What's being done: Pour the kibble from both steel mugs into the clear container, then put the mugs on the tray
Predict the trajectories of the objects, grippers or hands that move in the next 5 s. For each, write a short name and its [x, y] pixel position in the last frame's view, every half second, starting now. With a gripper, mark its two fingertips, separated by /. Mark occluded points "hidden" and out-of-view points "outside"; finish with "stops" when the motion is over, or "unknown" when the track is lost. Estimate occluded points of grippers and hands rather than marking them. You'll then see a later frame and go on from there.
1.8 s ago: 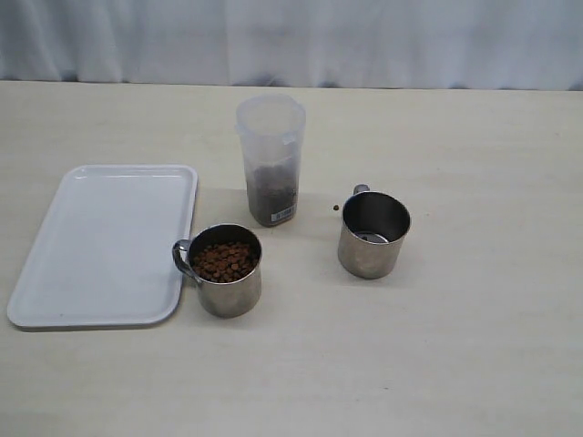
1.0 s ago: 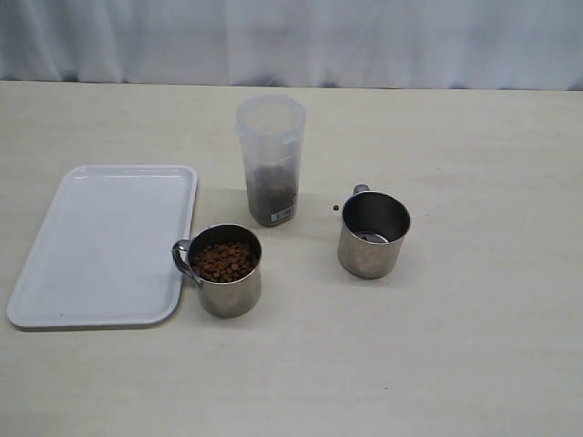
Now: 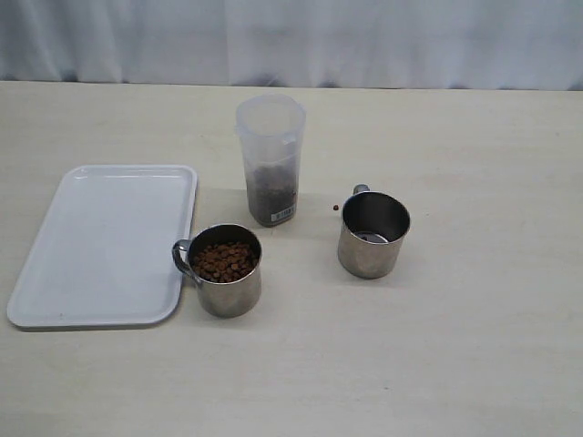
steel mug: [224, 269] [224, 269] [224, 269] [224, 269] [224, 269] [224, 269] [227, 269] [231, 268] [233, 263] [232, 255] [230, 247]
robot's left gripper: outside outside outside outside outside [132, 259]/[174, 300] [190, 263]/[222, 310] [206, 265]/[233, 313] [214, 234]/[238, 281] [214, 221]/[233, 270] [238, 230]/[251, 280]

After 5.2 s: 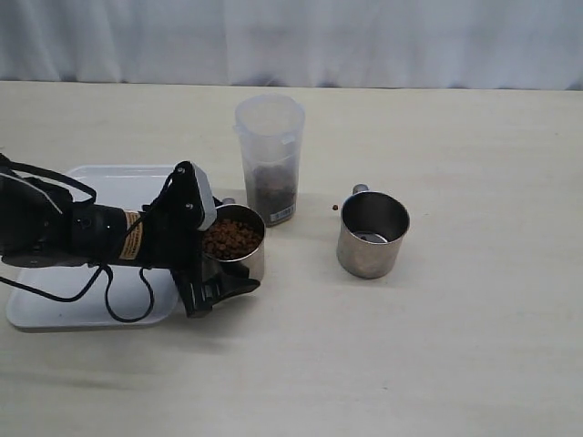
steel mug: [231, 246] [219, 240] [196, 219] [166, 162] [186, 115] [206, 67] [218, 50] [229, 51] [232, 50] [236, 54] [238, 57]
robot's left gripper: [244, 230]/[257, 278] [245, 232]/[256, 274] [213, 215]/[225, 256] [130, 120]/[165, 161] [159, 60]/[196, 104] [194, 33]/[225, 84] [200, 21]/[226, 72] [218, 23]/[237, 78] [224, 18]/[238, 74] [235, 30]/[243, 85] [238, 29]/[240, 85]

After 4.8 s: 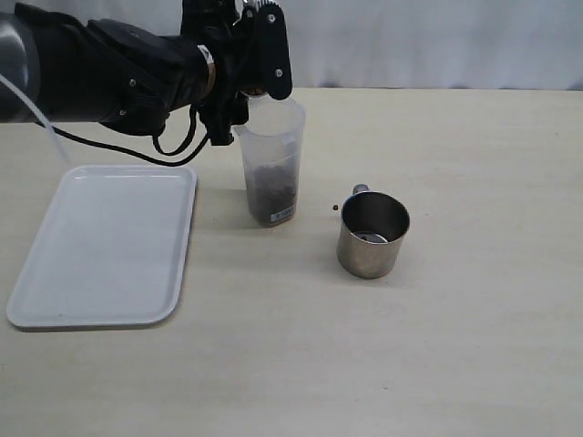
robot's left gripper: [235, 29]/[242, 85] [239, 29]/[239, 85] [243, 29]/[239, 84] [246, 29]/[235, 83] [251, 32]/[238, 84] [252, 32]/[236, 84] [254, 33]/[235, 83] [255, 34]/[233, 82] [252, 32]/[229, 80] [253, 33]/[230, 80] [257, 35]/[234, 82]

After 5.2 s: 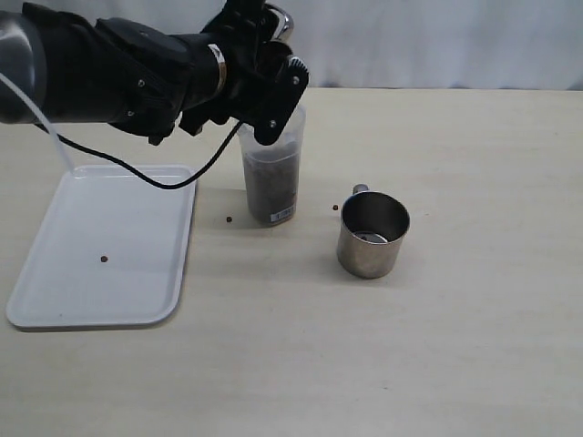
steel mug: [250, 54] [251, 49] [254, 47] [257, 48] [256, 46] [259, 38] [258, 36] [258, 34] [261, 32] [259, 32] [244, 29]
robot's left gripper: [264, 29]/[240, 78] [264, 27]/[240, 75] [268, 27]/[242, 74] [272, 28]/[240, 71] [276, 30]/[241, 70] [283, 20]/[242, 53] [287, 25]/[241, 50] [287, 22]/[237, 42] [290, 16]/[238, 37] [292, 14]/[239, 36] [271, 16]/[217, 38]

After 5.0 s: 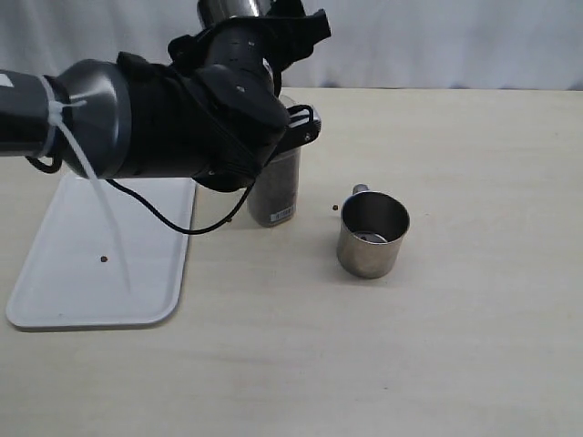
steel mug: [244, 29] [189, 21] [134, 13] [104, 88] [101, 160] [118, 182] [121, 182] [132, 184] stops
robot's left gripper: [271, 16]/[217, 38] [274, 25]/[222, 50] outside/[195, 40] [111, 51]/[120, 106] [119, 159]/[129, 187] [130, 173]/[141, 197] [130, 171]/[143, 198] [132, 157]/[142, 186] [112, 115]/[130, 140] [90, 59]/[90, 59] outside

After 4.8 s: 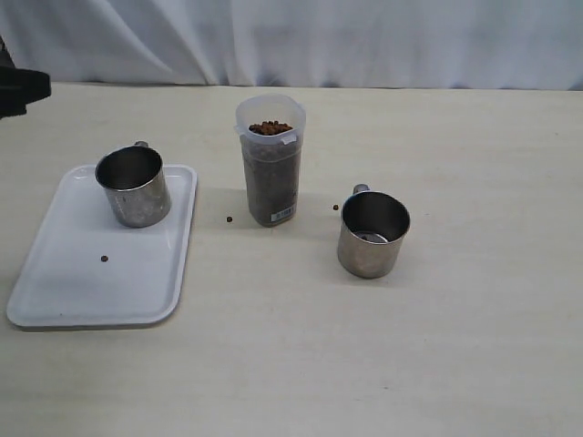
robot's left gripper: [33, 78]/[33, 78] outside outside outside outside outside outside stops

